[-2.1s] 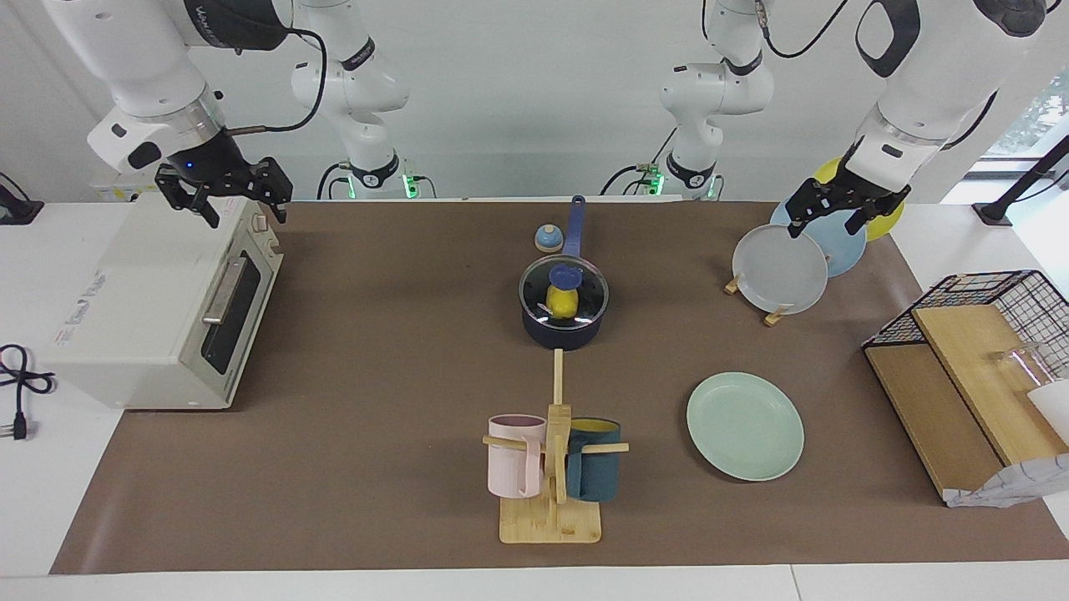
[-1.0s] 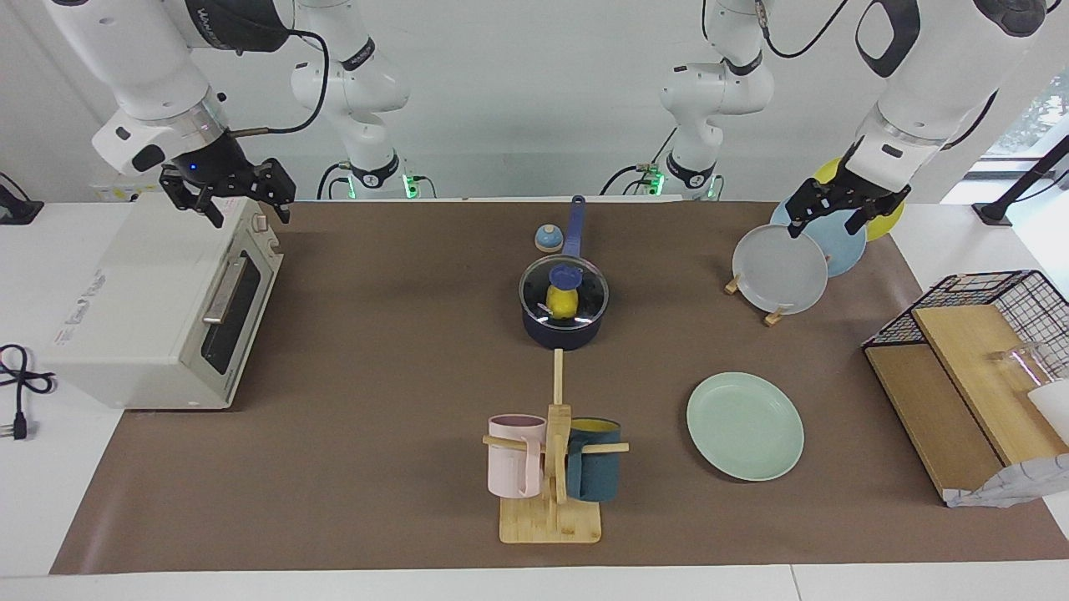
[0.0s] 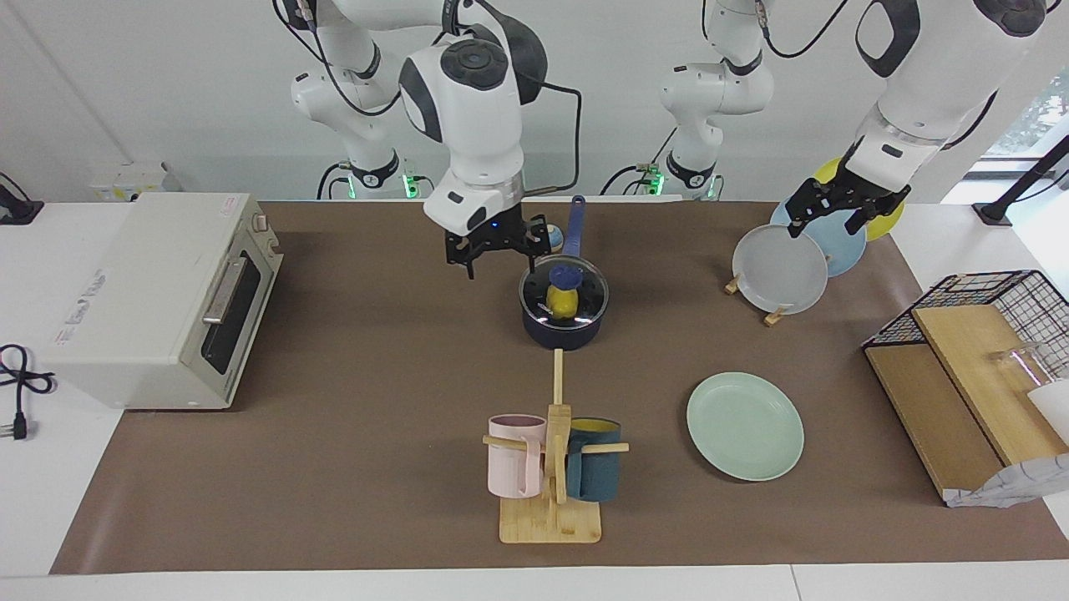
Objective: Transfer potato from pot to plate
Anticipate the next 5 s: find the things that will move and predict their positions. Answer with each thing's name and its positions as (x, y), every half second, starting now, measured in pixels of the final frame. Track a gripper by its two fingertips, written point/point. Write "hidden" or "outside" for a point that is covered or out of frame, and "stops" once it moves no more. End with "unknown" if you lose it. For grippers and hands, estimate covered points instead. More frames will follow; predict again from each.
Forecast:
glass lid with blue knob: (565, 292) (565, 292) (565, 292) (562, 294) (558, 296) (533, 307) (446, 346) (352, 367) stops
robot's left gripper: (796, 234)/(850, 230) (796, 234)/(850, 230) (796, 234)/(850, 230) (796, 234)/(849, 230) (796, 234)/(849, 230) (791, 235)/(845, 231) (656, 225)/(709, 222) (553, 249)/(598, 244) (543, 278)/(585, 272) (539, 291)/(580, 285) (536, 297)/(577, 292)
robot's right gripper: (473, 274)/(528, 269) (549, 282)/(598, 278) (541, 282)/(587, 277) (537, 282)/(582, 277) (546, 283)/(577, 280) (521, 295)/(554, 290) (403, 345)/(437, 335) (321, 364)/(356, 357) (322, 360)/(357, 353) (278, 311)/(334, 300) (246, 250)/(307, 241)

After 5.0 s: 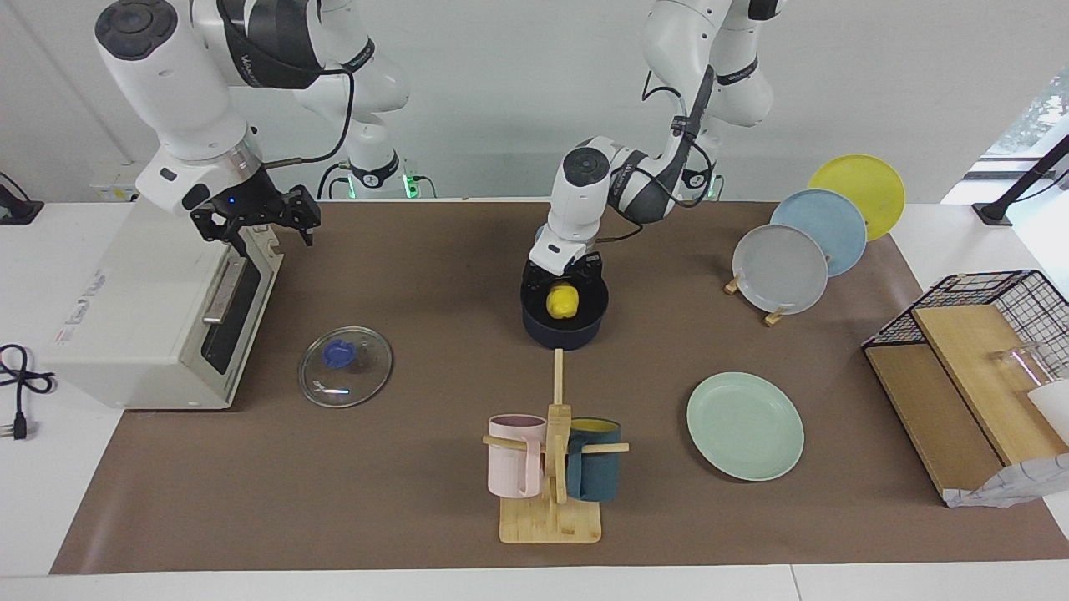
yellow potato: (563, 300) (563, 300) (560, 302) (575, 295) (681, 323) (722, 358) (737, 409) stops
robot's left gripper: (536, 297)/(577, 292) (541, 298)/(571, 294) (544, 298)/(569, 295) (560, 290)/(587, 284) (657, 310)/(686, 304) (735, 394)/(764, 391) (728, 408)/(756, 405) (735, 403)/(781, 398) (812, 282)/(863, 277) (812, 217)/(865, 211) (789, 235)/(841, 231)

